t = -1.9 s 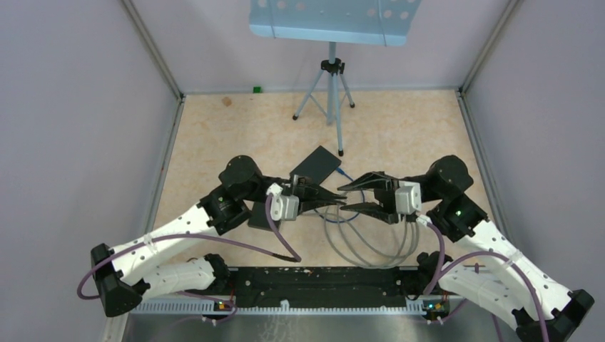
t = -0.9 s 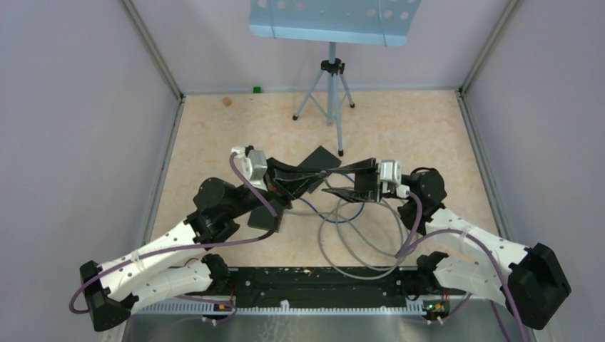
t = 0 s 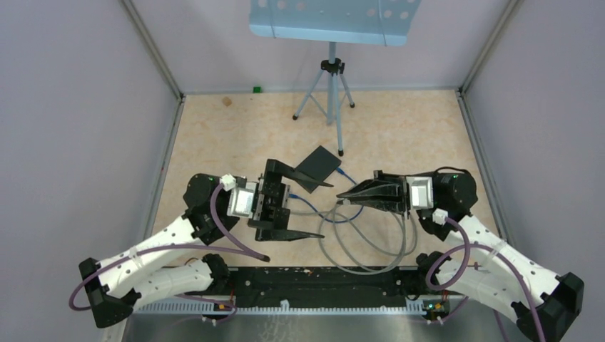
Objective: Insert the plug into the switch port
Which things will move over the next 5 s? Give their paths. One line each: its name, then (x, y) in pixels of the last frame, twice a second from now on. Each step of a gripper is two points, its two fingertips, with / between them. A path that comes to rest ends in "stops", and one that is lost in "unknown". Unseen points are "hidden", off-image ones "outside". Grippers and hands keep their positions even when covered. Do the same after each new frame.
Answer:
grey ethernet cable plug: (341, 201) (344, 216) (339, 212) (334, 208) (328, 200) (320, 186) (317, 174) stops
robot's left gripper: (331, 187)/(323, 234) (347, 204)/(327, 245) (356, 214)/(333, 253) (355, 209)/(335, 250) (356, 203)/(339, 246) (321, 169)/(330, 206) (309, 155)/(324, 188) (320, 162)/(330, 187) (322, 168)/(328, 182) stops
robot's right gripper: (338, 199)/(337, 198) (338, 212)/(338, 210) (336, 195)/(336, 194) (338, 190)/(338, 189) (332, 183)/(332, 183) (328, 170)/(328, 169) (332, 155)/(332, 154) stops

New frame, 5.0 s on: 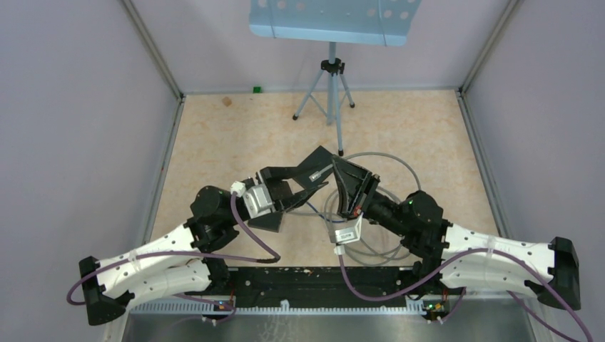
grey ethernet cable plug: (316, 176) (316, 175) (316, 180) (315, 201) (314, 208) (314, 216) stops
robot's left gripper: (320, 165)/(327, 181) (322, 169)/(324, 173) (324, 177)/(325, 180) (322, 211)/(322, 215) (322, 215)/(321, 219) (321, 214)/(320, 218) (320, 203)/(319, 224) (322, 207)/(322, 218) (322, 207)/(322, 219) (322, 208)/(322, 218) (322, 212)/(322, 213)
robot's right gripper: (330, 158)/(331, 157) (330, 158)/(331, 157) (321, 187)/(330, 162) (326, 222)/(323, 201) (320, 213)/(320, 200) (318, 212)/(318, 211) (322, 211)/(322, 210) (320, 208)/(320, 207) (320, 208)/(320, 206) (319, 209)/(319, 207) (320, 215)/(319, 203)

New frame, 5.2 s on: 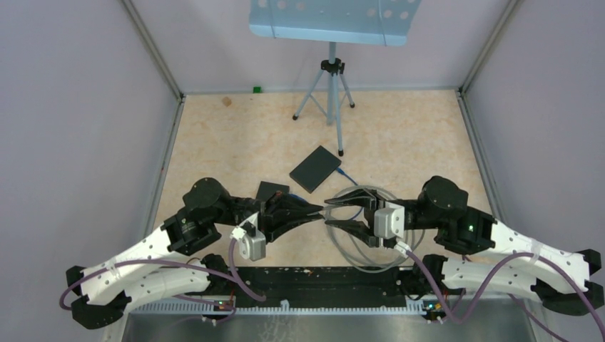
grey ethernet cable plug: (316, 214) (316, 217) (314, 217) (316, 208) (325, 184) (333, 166) (334, 177) (334, 181) (332, 181) (328, 178) (326, 177)
robot's left gripper: (322, 213)/(322, 214) (321, 217)/(321, 219) (321, 219)/(321, 220) (323, 186)/(323, 227) (293, 148)/(311, 177) (294, 150)/(311, 160) (294, 152)/(311, 158) (300, 153)/(316, 159) (295, 155)/(311, 161) (292, 156)/(309, 162) (298, 157)/(313, 165)
robot's right gripper: (324, 221)/(324, 203) (324, 221)/(323, 207) (320, 217)/(320, 214) (318, 210)/(318, 208) (339, 160)/(340, 159) (335, 172)/(336, 171) (336, 181)/(337, 181) (335, 184)/(336, 183) (328, 182)/(328, 181) stops

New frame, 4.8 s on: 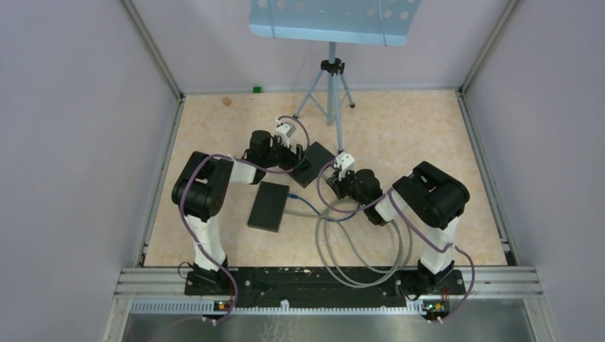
robot's left gripper: (298, 157)/(313, 164) (298, 157)/(313, 165) (298, 157)/(312, 165) (298, 157)/(312, 165) (298, 156)/(311, 164) (299, 154)/(310, 163) (303, 163)/(313, 172) (307, 167)/(317, 178) (307, 161)/(316, 173) (311, 167)/(321, 181) (302, 164)/(316, 173)
robot's right gripper: (326, 180)/(327, 180) (325, 179)/(325, 179) (324, 179)/(324, 178) (323, 177)/(324, 177) (321, 176)/(322, 176) (320, 173)/(320, 173) (324, 183)/(324, 183) (327, 187)/(328, 187) (324, 181)/(325, 181) (329, 190)/(330, 189) (329, 193)/(330, 192)

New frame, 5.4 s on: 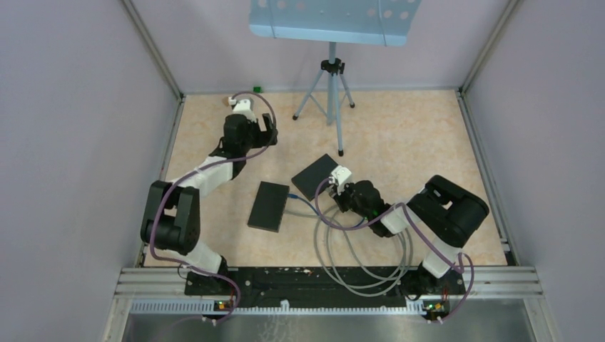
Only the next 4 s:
robot's left gripper: (252, 134)/(275, 131) (279, 154)/(298, 155) (303, 163)/(316, 167) (309, 170)/(318, 175) (310, 170)/(319, 177) (309, 169)/(319, 177) (297, 155)/(313, 163) (267, 136)/(290, 136) (251, 152)/(276, 152)
robot's right gripper: (330, 193)/(330, 192) (330, 193)/(330, 192) (330, 193)/(330, 192) (330, 192)/(330, 192) (331, 191)/(332, 190) (329, 190)/(329, 190) (328, 190)/(330, 188) (325, 177)/(334, 171) (336, 151)/(358, 147)

